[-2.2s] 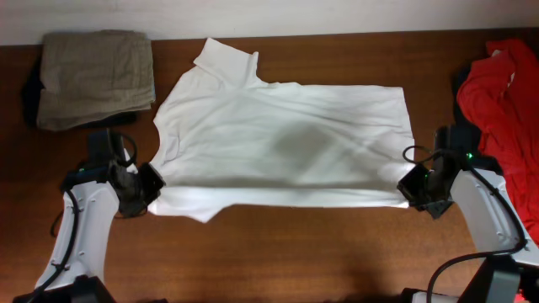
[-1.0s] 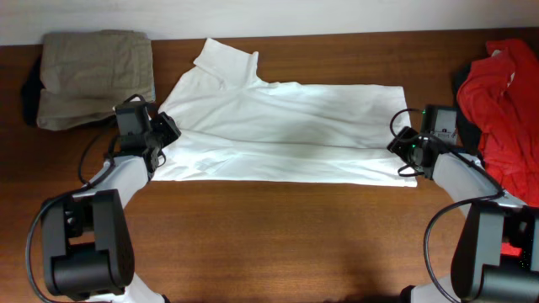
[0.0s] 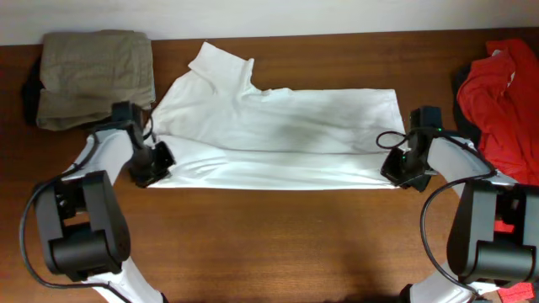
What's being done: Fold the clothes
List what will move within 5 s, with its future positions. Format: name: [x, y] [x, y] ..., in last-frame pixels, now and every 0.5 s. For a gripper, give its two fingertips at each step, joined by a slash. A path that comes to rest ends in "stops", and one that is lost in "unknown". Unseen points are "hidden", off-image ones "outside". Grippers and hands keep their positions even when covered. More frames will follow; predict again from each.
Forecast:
white t-shirt: [268, 134] [261, 141] [261, 141] [263, 142] [264, 143] [264, 143] [264, 143] [264, 143] [264, 143] [268, 143] [277, 143]
robot's left gripper: [167, 173]/[167, 173] [136, 163]/[136, 163] [163, 175]/[163, 175] [145, 192]/[145, 192] [143, 59]/[184, 53] [173, 47]/[207, 54] [179, 67]/[207, 73] [194, 74]/[194, 74] [194, 77]/[194, 77] [194, 77]/[194, 77] [185, 67]/[185, 67]
robot's right gripper: [394, 181]/[394, 181] [427, 160]/[427, 160] [384, 172]/[384, 172] [414, 180]/[414, 180] [394, 125]/[433, 141] [369, 135]/[409, 145] [369, 134]/[409, 144] [379, 80]/[420, 87] [371, 101]/[395, 103] [382, 100]/[382, 100] [398, 102]/[399, 102]

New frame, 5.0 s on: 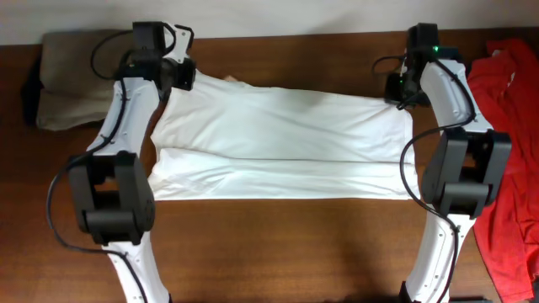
white t-shirt: [277, 143] [281, 162] [280, 170] [273, 174] [271, 174] [268, 174] [263, 173] [263, 173] [263, 173] [263, 173] [258, 173]
robot's left gripper: [185, 67]/[185, 67] [187, 127]/[187, 127] [182, 163]/[182, 163] [160, 171]/[173, 171] [157, 140]/[163, 140] [174, 172]/[174, 172] [134, 181]/[134, 181] [89, 150]/[130, 134] [99, 148]/[138, 131] stops
robot's right gripper: [398, 102]/[399, 102] [403, 133]/[403, 133] [412, 144]/[412, 144] [400, 172]/[417, 175] [401, 147]/[415, 151] [368, 172]/[372, 173] [380, 161]/[382, 161] [419, 122]/[460, 136] [398, 169]/[431, 187] [382, 170]/[411, 184] [370, 174]/[391, 181]

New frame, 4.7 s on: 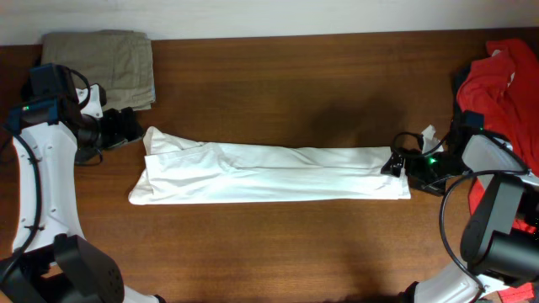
white t-shirt: [263, 173] [254, 173] [274, 173] [255, 173] [255, 173] [254, 173] [254, 173] [254, 173] [254, 173] [268, 171] [273, 171]
robot's right gripper: [382, 172]/[412, 186] [379, 182]/[380, 182] [382, 153]/[382, 153] [295, 163]/[297, 162] [295, 155]/[314, 156] [269, 156]/[286, 155] [296, 111]/[307, 114] [288, 180]/[288, 180] [281, 172]/[282, 172] [331, 166]/[332, 166] [355, 159]/[358, 159]

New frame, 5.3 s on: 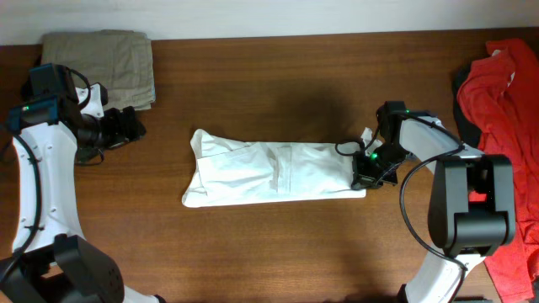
white t-shirt: [275, 172] [275, 172] [266, 170] [238, 165] [248, 156] [290, 167] [301, 170] [301, 169] [310, 172] [323, 176] [323, 177]
robot's left gripper: [104, 146]/[142, 130] [145, 152]/[173, 137] [200, 163]/[222, 155] [177, 160]/[177, 160] [227, 116]/[228, 116] [295, 149]/[297, 150] [319, 168]/[331, 171] [243, 146]/[260, 146] [235, 144]/[254, 144] stops
robot's right gripper: [354, 187]/[354, 188] [371, 120]/[410, 128] [428, 120]/[465, 140] [425, 125]/[462, 145] [371, 144]/[407, 155] [358, 147]/[392, 158] [382, 137]/[412, 155] [329, 129]/[354, 140] [330, 157]/[340, 160] [362, 180]/[372, 180] [359, 175]/[379, 175]

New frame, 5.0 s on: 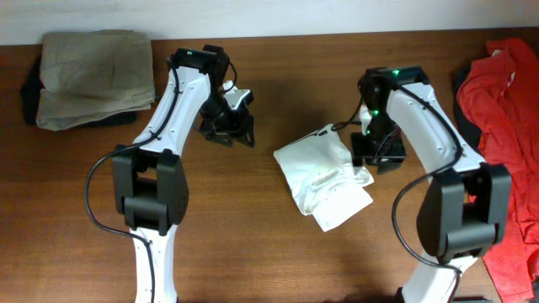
white t-shirt: [323, 177] [325, 177] [328, 178] [361, 200] [361, 200] [363, 201] [371, 202] [360, 182] [319, 146] [233, 104] [238, 102]
robot's left gripper: [232, 143]/[252, 144] [232, 142]/[253, 143] [232, 142]/[253, 143] [232, 141]/[253, 142] [260, 129]/[289, 135] [313, 184]/[332, 192] [324, 171]/[347, 184] [347, 188]/[353, 194] [284, 133]/[285, 133] [176, 107]/[201, 99] [211, 101]/[221, 100]
robot's right gripper: [354, 173]/[376, 173] [323, 183]/[347, 187] [339, 190]/[342, 191] [372, 208]/[389, 209] [420, 161]/[463, 181] [425, 159]/[465, 181] stops

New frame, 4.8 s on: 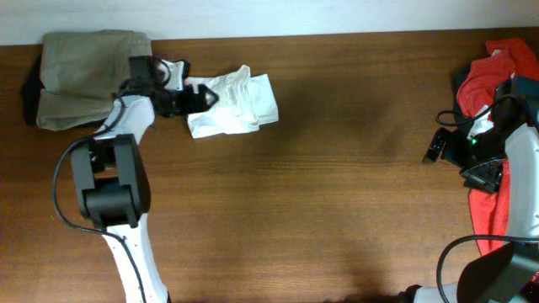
white t-shirt: [232, 104] [228, 93] [160, 62] [123, 58] [98, 65] [88, 68] stops
robot's left gripper: [188, 101]/[213, 96] [202, 91]/[204, 91] [122, 44]/[125, 44] [81, 47]/[83, 47] [52, 60]/[54, 60] [5, 55]/[46, 43] [59, 67]/[59, 67] [67, 28]/[67, 28] [95, 48]/[99, 46] outside [110, 50]/[147, 46]
robot's right gripper: [424, 160]/[464, 183] [425, 161]/[464, 183] [423, 166]/[463, 189] [422, 172]/[462, 195] [422, 173]/[462, 197] [421, 175]/[462, 198] [421, 176]/[462, 200] [421, 176]/[462, 200] [421, 176]/[462, 199] [421, 174]/[462, 197] [430, 188]/[480, 205]

